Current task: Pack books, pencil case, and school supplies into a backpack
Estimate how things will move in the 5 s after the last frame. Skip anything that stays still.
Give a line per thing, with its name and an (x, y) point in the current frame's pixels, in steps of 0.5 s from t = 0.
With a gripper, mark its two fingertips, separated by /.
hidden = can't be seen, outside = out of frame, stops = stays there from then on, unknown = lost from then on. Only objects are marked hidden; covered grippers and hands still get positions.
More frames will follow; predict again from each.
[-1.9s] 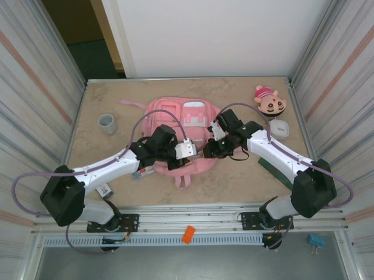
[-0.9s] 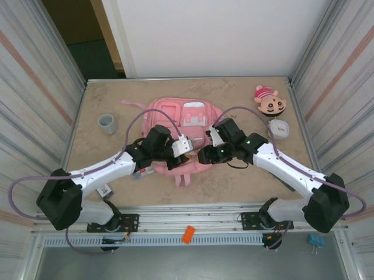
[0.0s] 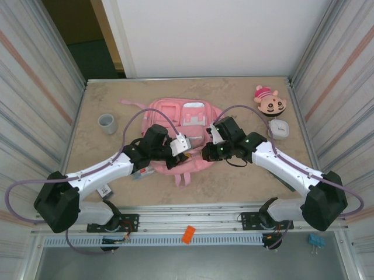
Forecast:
pink backpack: (181, 136) (181, 136) (182, 136) (182, 138) (182, 139) (182, 141) (182, 142) (182, 142) (180, 145) stops
robot's left gripper: (190, 154)/(190, 154) (190, 153)/(190, 154) (190, 151)/(190, 152) (187, 154)/(187, 154) (185, 156)/(185, 158) (177, 142)/(184, 157) (183, 143)/(188, 161) (190, 152)/(191, 157) (181, 147)/(181, 147) (177, 147)/(178, 148) (177, 147)/(177, 148)
robot's right gripper: (202, 156)/(203, 156) (200, 157)/(204, 157) (213, 152)/(213, 152) (223, 147)/(223, 147) (223, 139)/(223, 139) (220, 136)/(228, 138) (209, 155)/(217, 159) (210, 154)/(218, 158) (216, 137)/(226, 138) (211, 128)/(218, 127) (200, 131)/(205, 132)

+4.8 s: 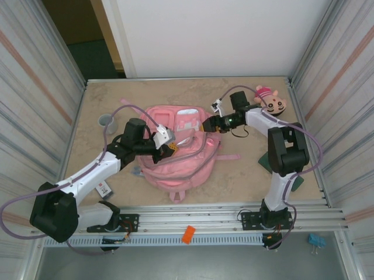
robot's right gripper: (200, 129)/(206, 130) (203, 134)/(207, 137) (205, 135)/(207, 136) (207, 133)/(208, 133) (209, 132)/(209, 131) (209, 134)/(209, 134) (205, 144)/(205, 144) (209, 128)/(219, 129) (199, 127)/(207, 129) (201, 135)/(204, 135) (201, 135)/(205, 136)

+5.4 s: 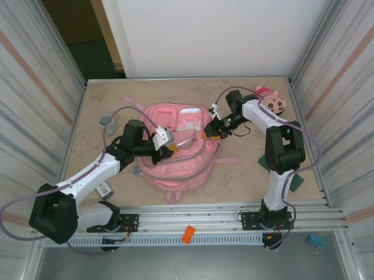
pink backpack: (179, 147) (179, 147) (179, 146) (177, 142) (178, 140) (178, 138) (179, 136) (181, 136) (183, 136) (184, 137) (187, 138)
robot's left gripper: (177, 148)/(177, 148) (176, 148)/(177, 148) (176, 145)/(176, 145) (177, 139)/(177, 139) (184, 134)/(184, 135) (189, 133)/(190, 133) (192, 130)/(192, 130) (194, 128)/(195, 129) (194, 131)/(194, 132) (192, 129)/(194, 132) (179, 137)/(186, 141)
robot's right gripper: (202, 137)/(206, 139) (205, 139)/(207, 140) (208, 138)/(208, 138) (203, 142)/(204, 142) (199, 144)/(199, 144) (195, 148)/(195, 148) (187, 149)/(188, 149) (190, 143)/(198, 148) (200, 131)/(204, 136) (202, 135)/(202, 135) (200, 137)/(200, 137)

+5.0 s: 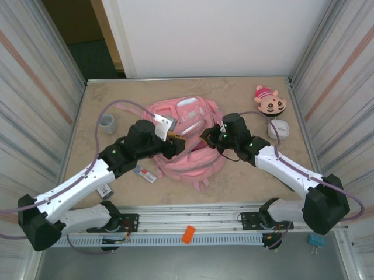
pink backpack: (187, 138) (185, 138) (185, 138) (185, 138) (184, 138) (188, 138) (192, 138) (196, 138) stops
robot's left gripper: (180, 136)/(186, 140) (179, 158)/(187, 159) (183, 158)/(191, 158) (186, 156)/(187, 156) (177, 159)/(177, 159) (173, 157)/(173, 157) (170, 154)/(170, 154) (156, 144)/(156, 144) (163, 150)/(174, 155) (171, 149)/(178, 159) (173, 147)/(177, 152)
robot's right gripper: (200, 137)/(200, 137) (197, 136)/(198, 137) (197, 135)/(197, 136) (197, 136)/(197, 136) (202, 132)/(202, 132) (196, 131)/(201, 137) (193, 136)/(194, 137) (200, 124)/(200, 124) stops

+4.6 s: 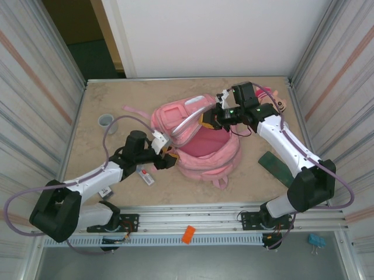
clear stationery packet with red label: (144, 174) (144, 174) (144, 174) (144, 174) (144, 174) (144, 174) (144, 174) (144, 174) (143, 174) (145, 160) (155, 137)
robot's left gripper: (172, 148)/(179, 156) (175, 149)/(177, 152) (174, 151)/(175, 151) (167, 144)/(167, 144) (162, 133)/(167, 134) (141, 140)/(152, 137) (130, 165)/(140, 157) (135, 178)/(149, 168) (141, 184)/(152, 177) (145, 169)/(152, 165) (151, 142)/(158, 148)
robot's right gripper: (199, 122)/(199, 123) (199, 123)/(199, 123) (200, 121)/(201, 122) (201, 118)/(202, 119) (205, 113)/(205, 114) (195, 112)/(196, 113) (198, 125)/(203, 131) (211, 152)/(219, 157) (208, 147)/(218, 152) (210, 137)/(219, 142) (200, 123)/(207, 126)

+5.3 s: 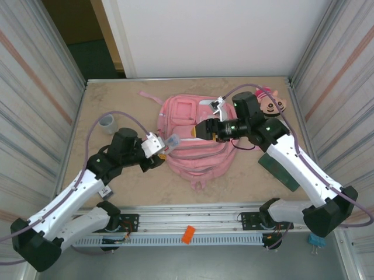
clear stationery packet with red label: (168, 146) (176, 147) (200, 132) (225, 125) (226, 134) (221, 146) (208, 141) hidden hidden (179, 140) (178, 140)
robot's left gripper: (160, 147)/(165, 155) (168, 148)/(171, 157) (173, 141)/(178, 154) (185, 134)/(191, 151) (191, 138)/(191, 139) (185, 122)/(186, 122) (187, 120)/(187, 120) (185, 114)/(186, 115) (184, 111)/(184, 111) (180, 111)/(180, 111) (178, 111)/(179, 111)
robot's right gripper: (192, 134)/(199, 136) (182, 147)/(191, 148) (195, 139)/(197, 140) (236, 125)/(238, 127) (244, 132)/(246, 134) (235, 151)/(236, 153) (213, 143)/(215, 145) (196, 139)/(197, 141) (180, 134)/(181, 139) (190, 142)/(195, 152) (250, 142)/(258, 153)

